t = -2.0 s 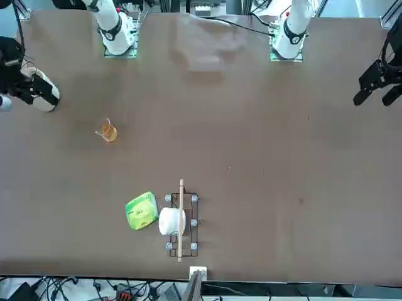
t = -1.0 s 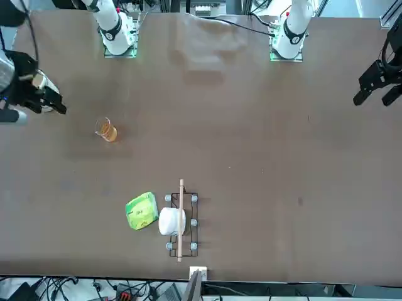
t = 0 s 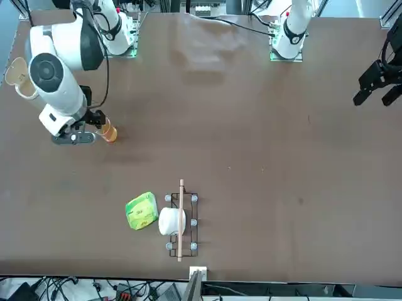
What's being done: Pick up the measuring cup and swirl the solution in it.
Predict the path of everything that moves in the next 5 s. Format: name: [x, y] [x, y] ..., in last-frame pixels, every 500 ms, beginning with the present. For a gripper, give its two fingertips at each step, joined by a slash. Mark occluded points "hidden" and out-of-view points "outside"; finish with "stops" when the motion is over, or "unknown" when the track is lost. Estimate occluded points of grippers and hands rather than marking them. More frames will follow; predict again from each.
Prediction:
left gripper: [103, 127]/[83, 127] [115, 128]/[97, 128] [118, 128]/[101, 128] [121, 129]/[104, 129] stops

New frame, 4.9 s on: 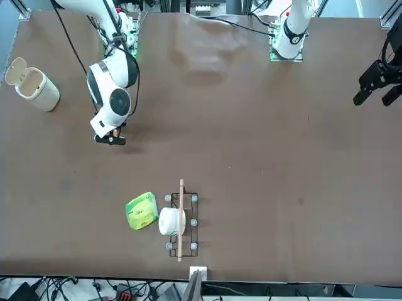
left gripper: [123, 129]/[107, 128] [123, 129]/[108, 128] [123, 130]/[108, 129] [123, 130]/[109, 129] [123, 130]/[110, 129] [122, 130]/[111, 129] [124, 132]/[111, 130] [120, 127]/[108, 126] [114, 124]/[104, 126] [110, 124]/[101, 127] [111, 127]/[102, 130]

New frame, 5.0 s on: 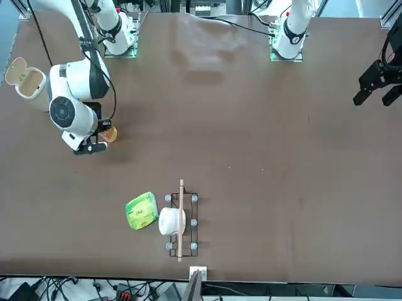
left gripper: [111, 127]/[102, 130] [112, 120]/[103, 124] [107, 119]/[99, 123] [109, 124]/[100, 128] [111, 125]/[102, 128] [109, 121]/[100, 125] [105, 121]/[97, 125] [107, 123]/[99, 127] [107, 125]/[99, 128] [105, 126]/[97, 129] [102, 127]/[95, 130]

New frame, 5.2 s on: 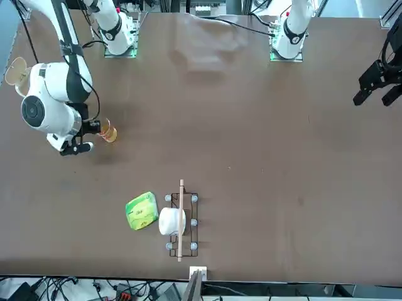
left gripper: [101, 127]/[94, 131] [104, 125]/[95, 128] [102, 119]/[95, 123] [99, 123]/[91, 127] [100, 126]/[93, 130] [108, 126]/[99, 128] [115, 127]/[104, 125] [115, 127]/[104, 126] stops

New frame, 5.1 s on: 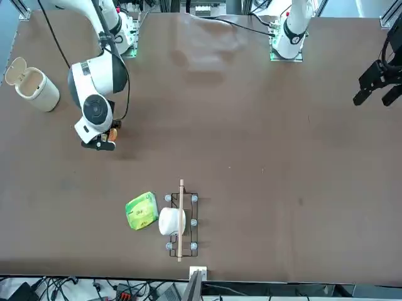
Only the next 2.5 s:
left gripper: [119, 127]/[102, 125] [117, 129]/[99, 127] [107, 131]/[86, 130] [80, 130]/[56, 130] [61, 121]/[36, 121] [51, 116]/[26, 116]

